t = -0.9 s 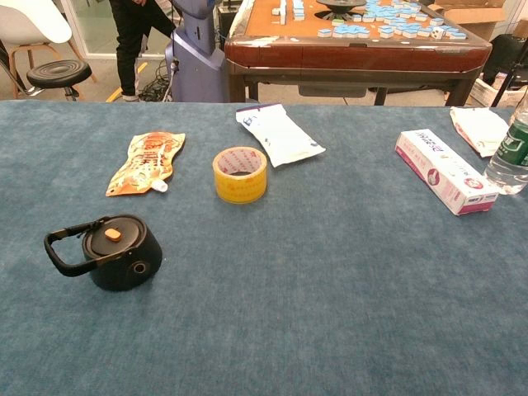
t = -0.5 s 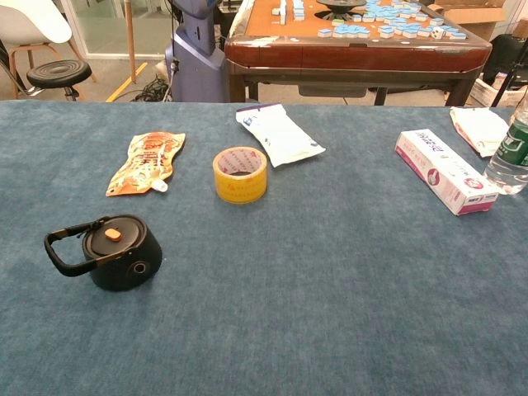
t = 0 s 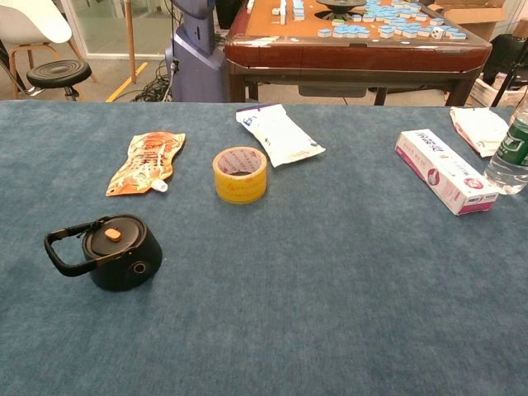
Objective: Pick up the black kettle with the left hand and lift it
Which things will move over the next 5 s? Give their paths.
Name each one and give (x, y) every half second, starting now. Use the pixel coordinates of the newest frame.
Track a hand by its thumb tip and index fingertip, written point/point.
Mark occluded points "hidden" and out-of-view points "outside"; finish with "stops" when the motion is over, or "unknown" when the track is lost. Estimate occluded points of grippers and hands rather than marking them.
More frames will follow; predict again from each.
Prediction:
left robot hand: outside (32, 283)/(79, 221) (44, 300)/(90, 238) (49, 308)/(89, 250) (50, 309)/(86, 256) (51, 313)/(83, 263) (50, 322)/(77, 274) (54, 335)/(72, 289) (63, 338)/(53, 296) (88, 321)/(38, 283) (120, 263)/(47, 239)

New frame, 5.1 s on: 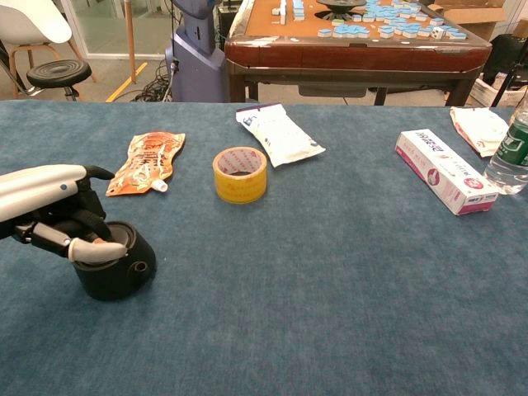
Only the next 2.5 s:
black kettle: (111, 255) (91, 233) (64, 209) (54, 200) (47, 199) (42, 200)
left robot hand: (125, 251)/(50, 230) (111, 196)/(35, 186) (81, 156)/(10, 158) (75, 154)/(3, 154) (73, 158)/(2, 155) (71, 161)/(2, 158)

